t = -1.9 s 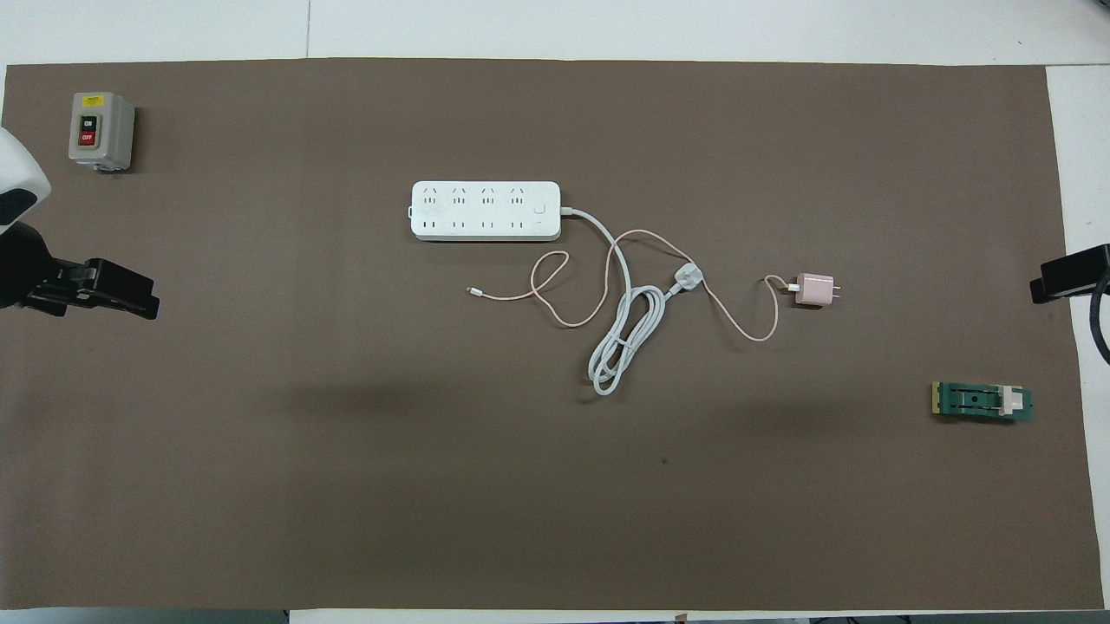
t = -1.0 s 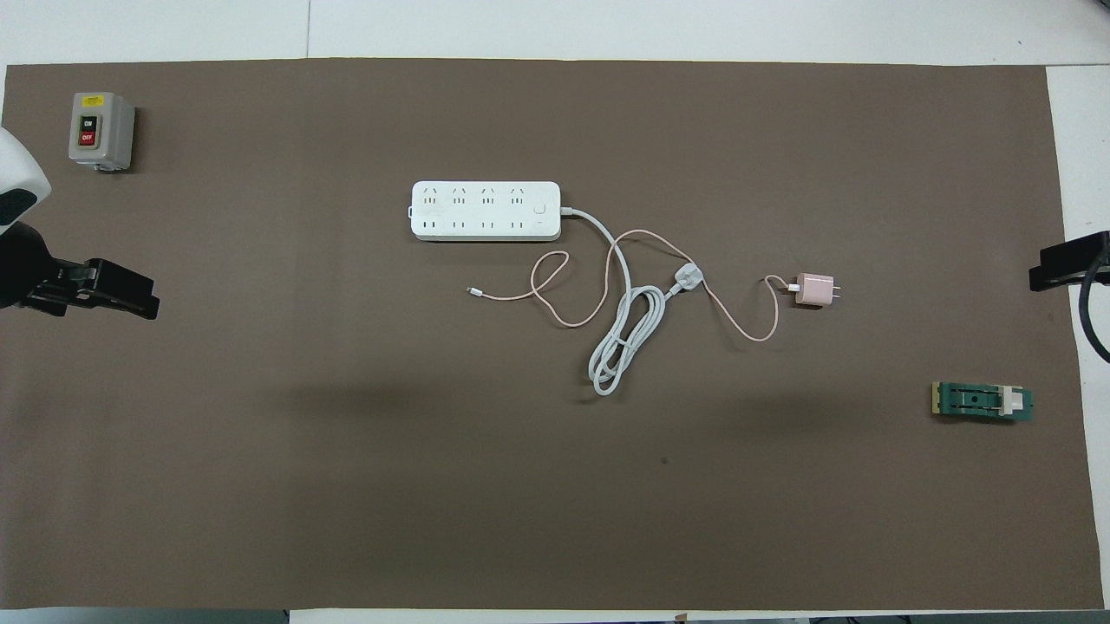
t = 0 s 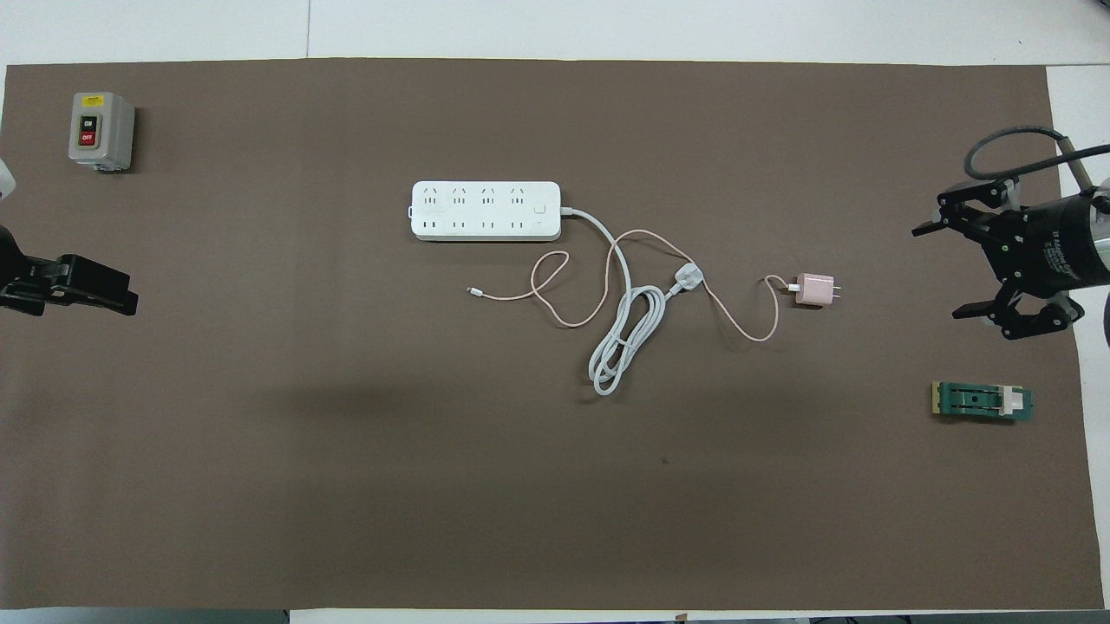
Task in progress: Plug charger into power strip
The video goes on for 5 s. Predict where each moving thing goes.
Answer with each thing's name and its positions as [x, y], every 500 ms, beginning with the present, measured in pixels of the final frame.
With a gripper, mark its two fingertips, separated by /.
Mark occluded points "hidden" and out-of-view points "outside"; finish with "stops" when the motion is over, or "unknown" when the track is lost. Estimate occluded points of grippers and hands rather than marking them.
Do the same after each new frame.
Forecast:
robot's left gripper: [126, 304]/[38, 306] [129, 304]/[41, 305] [128, 304]/[41, 305] [188, 305]/[125, 319] [261, 264]/[228, 288] [317, 261]/[302, 291] [350, 239]/[348, 273] [372, 250]/[375, 275] [382, 248]/[388, 269] [383, 249]/[390, 270] [387, 255]/[393, 274]
robot's right gripper: [955, 308]/[919, 232] [921, 301]/[908, 224] [903, 306]/[891, 232] [865, 291]/[852, 226] [846, 275]/[841, 213] [824, 294]/[820, 234] [819, 292]/[819, 233] [815, 313]/[814, 255] stops

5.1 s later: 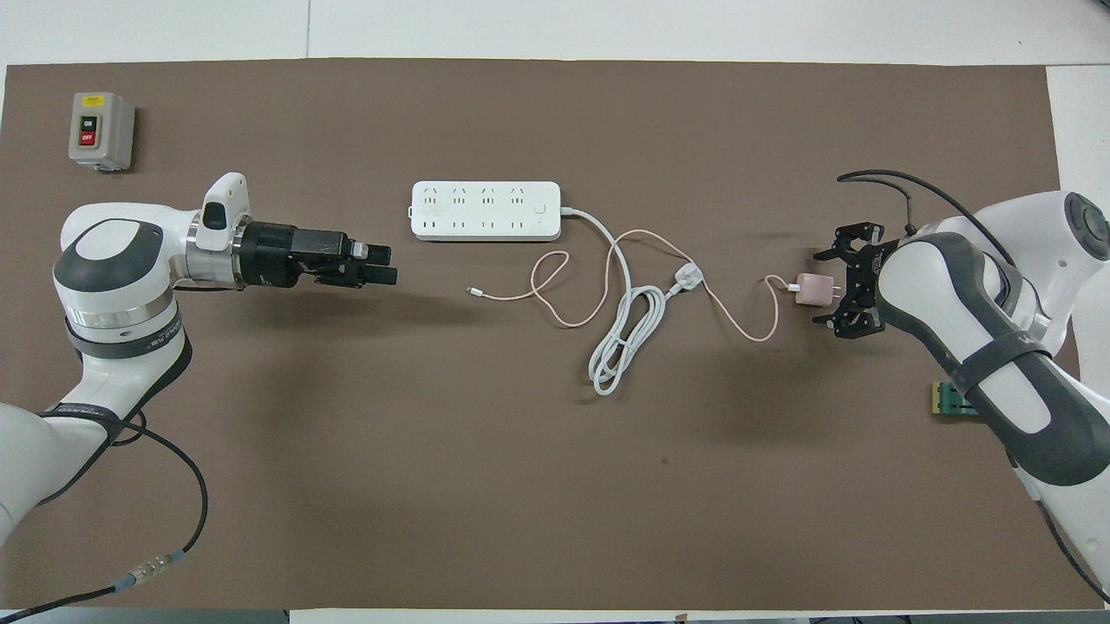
pink charger with cable: [815, 289] [815, 289] [815, 289] [815, 287] [812, 277] [802, 228] [723, 224] [615, 247] [550, 249] [521, 243] [510, 247]
robot's left gripper: [387, 255]/[393, 274] [389, 260]/[395, 276] [390, 253]/[403, 271] [392, 254]/[405, 273] [390, 253]/[403, 272] [390, 251]/[402, 270] [391, 247]/[403, 268] [435, 232]/[444, 254] [483, 243]/[488, 265] [485, 237]/[489, 265] [502, 234]/[506, 259]
robot's right gripper: [816, 317]/[816, 259] [815, 315]/[816, 261] [816, 312]/[818, 263] [814, 311]/[816, 267] [807, 294]/[809, 266] [799, 246]/[802, 215] [723, 239]/[720, 205] [617, 267]/[614, 231] [545, 266]/[542, 229] [530, 260]/[528, 225] [514, 271]/[511, 235]

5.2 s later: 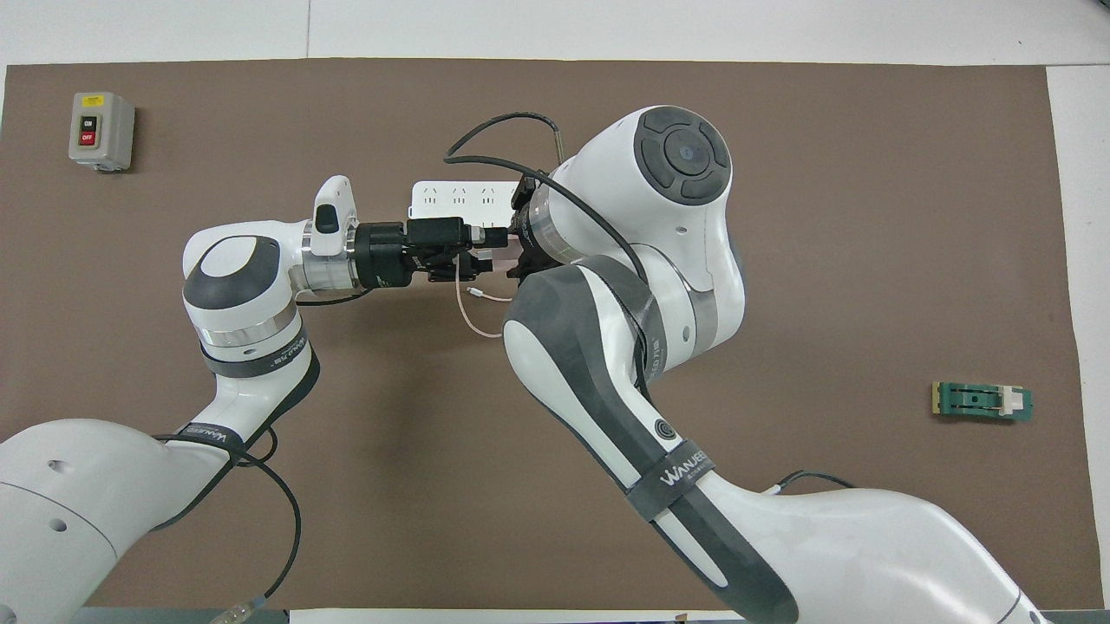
pink charger with cable: [506, 248] [506, 248] [505, 250] [503, 250] [499, 250] [491, 263] [472, 287] [440, 296] [414, 275] [401, 235] hidden
robot's left gripper: [504, 235]/[508, 258] [507, 236]/[509, 253] [507, 242]/[508, 250] [504, 241]/[505, 249] [498, 239]/[499, 247] [491, 245]/[492, 253] [475, 277]/[472, 284] [442, 296]/[432, 294] [416, 278]/[404, 266] [402, 239]/[394, 218] [407, 216]/[402, 193]
robot's right gripper: [516, 270]/[513, 234] [516, 269]/[514, 234] [514, 271]/[512, 235] [512, 270]/[509, 234] [521, 272]/[517, 220] [535, 272]/[531, 198] [609, 260]/[598, 186] [713, 252]/[682, 179] [855, 255]/[789, 199] [988, 282]/[900, 255] [1033, 263]/[939, 265]

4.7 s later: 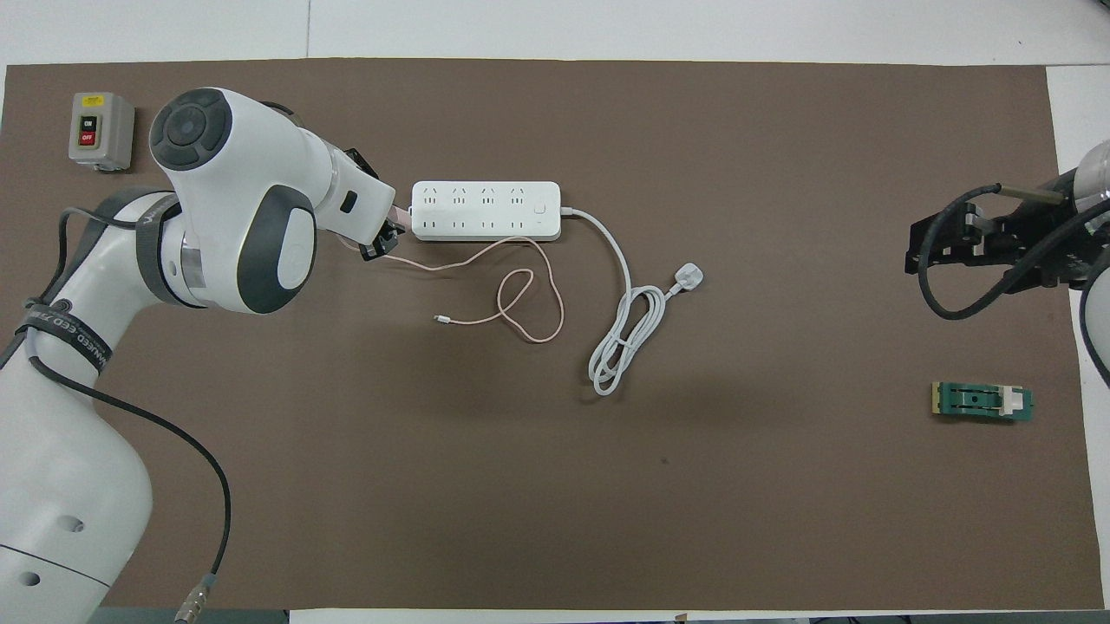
robot's left gripper: [396, 228]/[390, 206] [420, 218]/[416, 196] [417, 222]/[414, 200] [419, 221]/[417, 199] [425, 227]/[423, 204] [428, 231]/[425, 209] stops
robot's right gripper: [1007, 280]/[914, 263] [1040, 260]/[944, 265] [1043, 257]/[947, 257] [1036, 259]/[940, 256] stops

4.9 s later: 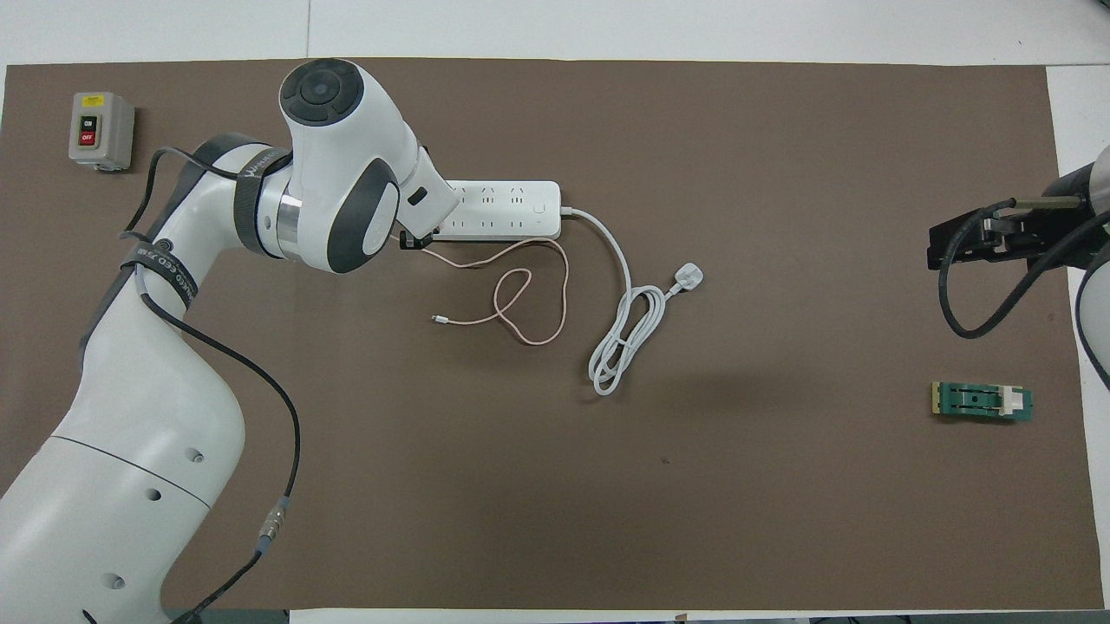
robot's left gripper: [431, 228]/[432, 207] [431, 229]/[431, 208] [426, 228]/[426, 201] [414, 220]/[403, 158] [415, 207]/[391, 146] [388, 203]/[356, 145] [360, 207]/[309, 164] [293, 198]/[220, 198] [207, 198]/[121, 218] [177, 216]/[88, 241] [132, 249]/[40, 274]

